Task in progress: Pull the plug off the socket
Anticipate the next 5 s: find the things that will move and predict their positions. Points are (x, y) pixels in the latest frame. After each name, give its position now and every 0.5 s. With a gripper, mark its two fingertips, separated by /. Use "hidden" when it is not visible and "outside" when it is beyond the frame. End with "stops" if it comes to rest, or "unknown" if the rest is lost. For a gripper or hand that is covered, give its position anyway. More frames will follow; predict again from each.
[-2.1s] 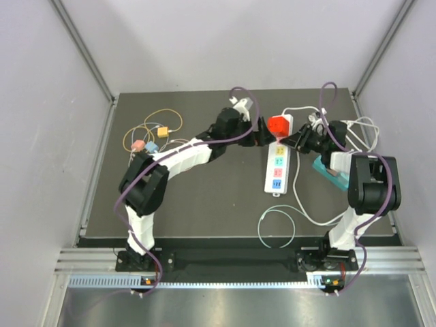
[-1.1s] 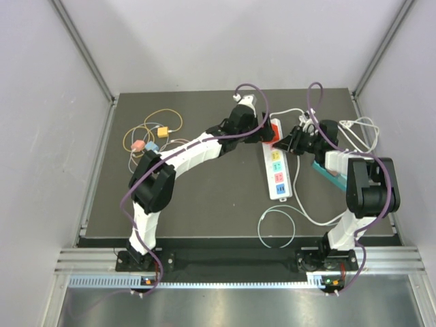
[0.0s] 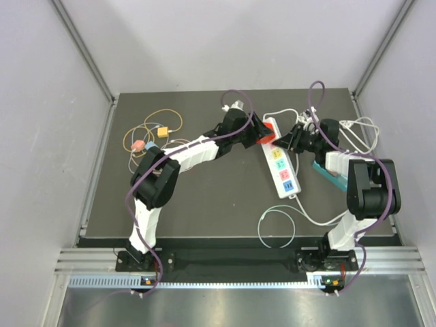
white power strip: (279, 158) (280, 152) (282, 151) (282, 151) (282, 151) (281, 151) (277, 149) (272, 143) stops
red cube plug: (266, 133) (270, 122) (250, 121) (204, 121) (178, 129) (173, 138) (175, 146) (176, 152) stops
robot's left gripper: (260, 139)/(271, 132) (262, 129)/(275, 126) (245, 127)/(257, 125) (202, 126)/(214, 122) (170, 135)/(181, 128) (169, 141)/(180, 133) (161, 122)/(177, 112) (153, 136)/(170, 128) (150, 152)/(169, 145) (153, 158)/(171, 152) (159, 162)/(176, 157)
robot's right gripper: (274, 143)/(277, 143) (279, 138)/(281, 139) (283, 138)/(286, 139) (283, 137)/(286, 139) (283, 138)/(286, 139) (283, 139)/(286, 141) (282, 143)/(284, 146) (272, 126)/(275, 129) (267, 122)/(273, 126) (271, 129)/(286, 128) (296, 139)/(313, 126)

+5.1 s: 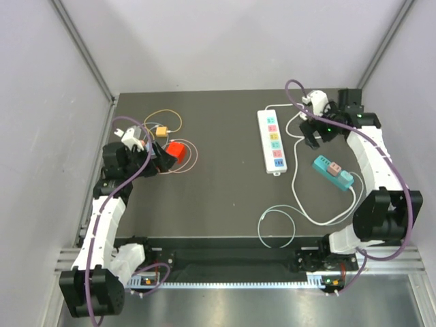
teal power strip: (332, 173) (332, 173) (332, 174) (329, 173) (314, 165) (288, 169) (276, 174) (275, 174) (273, 174) (277, 167) (286, 143)
dusty pink plug: (334, 169) (334, 169) (334, 169) hidden hidden hidden hidden hidden (275, 163) (272, 182) hidden
mint plug with cable: (345, 178) (345, 178) (345, 178) (343, 177) (330, 173) (306, 174) (294, 177) (293, 177) (287, 178) hidden (306, 147)
robot's left gripper: (159, 164)/(177, 159) (161, 165)/(178, 160) (162, 165)/(179, 160) (163, 164)/(179, 160) (188, 164)/(199, 159) (249, 172)/(262, 167) (261, 172)/(269, 168) (262, 169)/(268, 167) (261, 171)/(266, 170) (267, 160)/(272, 159) (272, 140)/(277, 138)
robot's right gripper: (307, 143)/(325, 128) (328, 165)/(342, 152) (328, 177)/(338, 167) (332, 174)/(336, 171) (316, 168)/(319, 164) (291, 173)/(292, 168) (279, 179)/(279, 174) (280, 176)/(281, 171) (275, 169)/(276, 163) (268, 194)/(267, 188) (239, 193)/(238, 187)

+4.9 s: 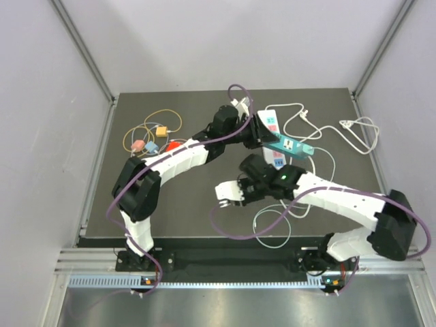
teal power strip: (286, 146) (281, 125) (283, 128) (283, 127) (282, 125) (274, 119) (272, 118) (270, 126) (266, 137) (264, 144) (264, 146)
mint plug with cable: (306, 150) (304, 128) (305, 131) (306, 129) (305, 126) (297, 120) (295, 119) (291, 129) hidden hidden hidden
robot's left gripper: (274, 142)/(278, 139) (269, 122)/(273, 119) (269, 125)/(273, 121) (269, 124)/(272, 119) (268, 122)/(272, 117) (260, 117)/(264, 112) (259, 116)/(263, 112) (256, 124)/(260, 120) (252, 135)/(257, 133) (253, 142)/(258, 139) (254, 141)/(258, 138)
robot's right gripper: (246, 195)/(245, 189) (209, 170)/(210, 165) (178, 163)/(179, 158) (152, 162)/(153, 157) (156, 177)/(160, 156) (168, 190)/(162, 166) (223, 223)/(210, 203) (271, 197)/(263, 169) (290, 161)/(299, 133) (280, 160)/(286, 138) (278, 154)/(280, 148)

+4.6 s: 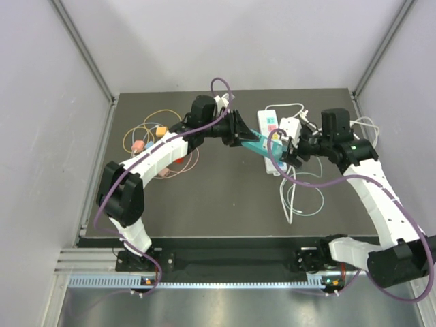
teal power strip: (264, 145) (264, 146) (259, 150) (277, 157) (305, 162) (307, 156) stops
mint plug with cable: hidden hidden (296, 155) (301, 151) (310, 141) (326, 111) (347, 69) (319, 68) (281, 73) (223, 59) (171, 53)
robot's left gripper: (254, 142)/(258, 139) (254, 142)/(258, 139) (238, 147)/(244, 145) (271, 149)/(276, 146) (296, 159)/(300, 156) (295, 151)/(299, 148) (293, 151)/(302, 146) (287, 136)/(300, 130) (236, 106)/(255, 108) (160, 129)/(185, 133) (126, 158)/(150, 161)
robot's right gripper: (279, 158)/(284, 139) (279, 155)/(280, 149) (294, 161)/(296, 154) (296, 149)/(300, 143) (307, 143)/(312, 138) (328, 102)/(335, 97) (355, 51)/(366, 46) (316, 66)/(323, 62) (275, 70)/(280, 65) (215, 55)/(220, 49) (157, 32)/(164, 26)

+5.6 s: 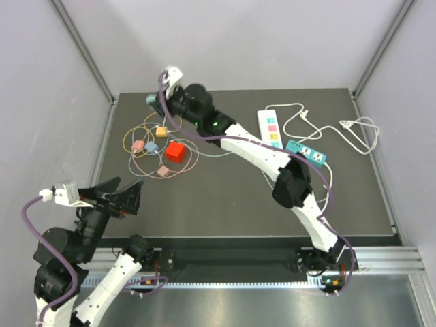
mint plug with cable: (153, 100) hidden (163, 162) hidden hidden hidden (163, 161) stops
robot's left gripper: (120, 177)/(142, 178) (130, 185)/(149, 183) (143, 187)/(161, 185) (183, 179)/(202, 181) (224, 158)/(241, 171) (244, 167)/(244, 167) (195, 132)/(195, 132) (165, 126)/(165, 126) (145, 142)/(164, 138) (147, 138)/(169, 135) (134, 157)/(158, 154)
robot's right gripper: (149, 104)/(153, 100) (156, 154)/(159, 150) (151, 151)/(160, 131) (231, 132)/(235, 106) (289, 157)/(301, 139) (304, 157)/(316, 142) (308, 157)/(319, 143) (310, 157)/(321, 143) (310, 157)/(321, 144) (312, 155)/(327, 144) (349, 139)/(378, 140)

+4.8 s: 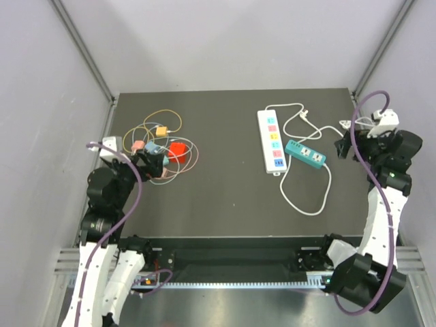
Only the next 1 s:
robot's left gripper: (139, 155)/(163, 153) (132, 161)/(156, 158) (133, 163)/(158, 160)
robot's right gripper: (337, 142)/(363, 141) (352, 145)/(381, 149) (355, 146)/(384, 152)

